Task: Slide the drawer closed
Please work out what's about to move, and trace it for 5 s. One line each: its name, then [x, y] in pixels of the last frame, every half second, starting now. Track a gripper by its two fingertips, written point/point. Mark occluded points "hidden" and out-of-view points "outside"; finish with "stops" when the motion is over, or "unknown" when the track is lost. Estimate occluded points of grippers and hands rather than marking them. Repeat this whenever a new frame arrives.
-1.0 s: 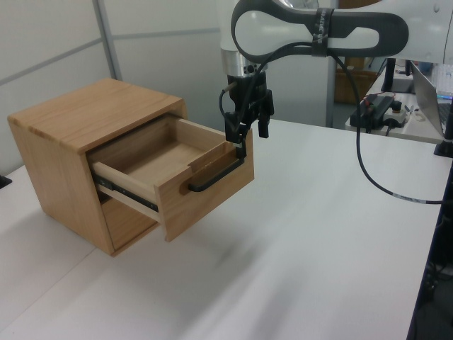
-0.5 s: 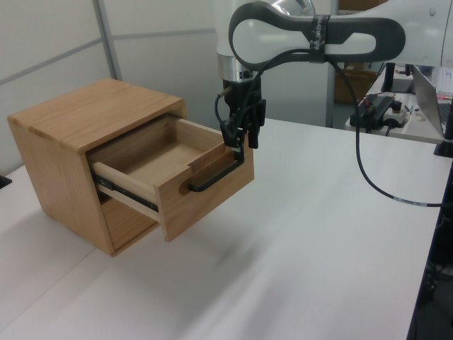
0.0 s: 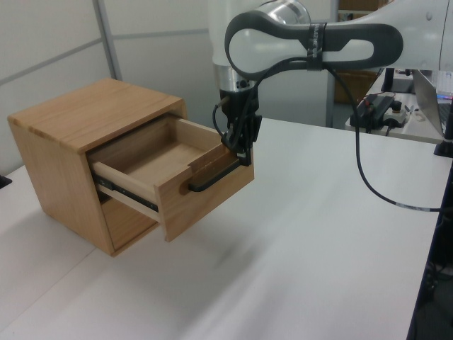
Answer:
wooden drawer with black handle: [176, 170] [176, 170] [162, 163] [145, 154] [127, 146] [119, 142] stops
gripper: [246, 163]/[245, 164] [235, 182]/[234, 182] [218, 179]/[218, 179] [190, 169]/[190, 170] [167, 151]/[167, 151] [160, 144]/[160, 144] [159, 150]/[159, 150] [189, 155]/[189, 155] [234, 152]/[229, 157] [247, 138]/[232, 155] [250, 137]/[232, 156]

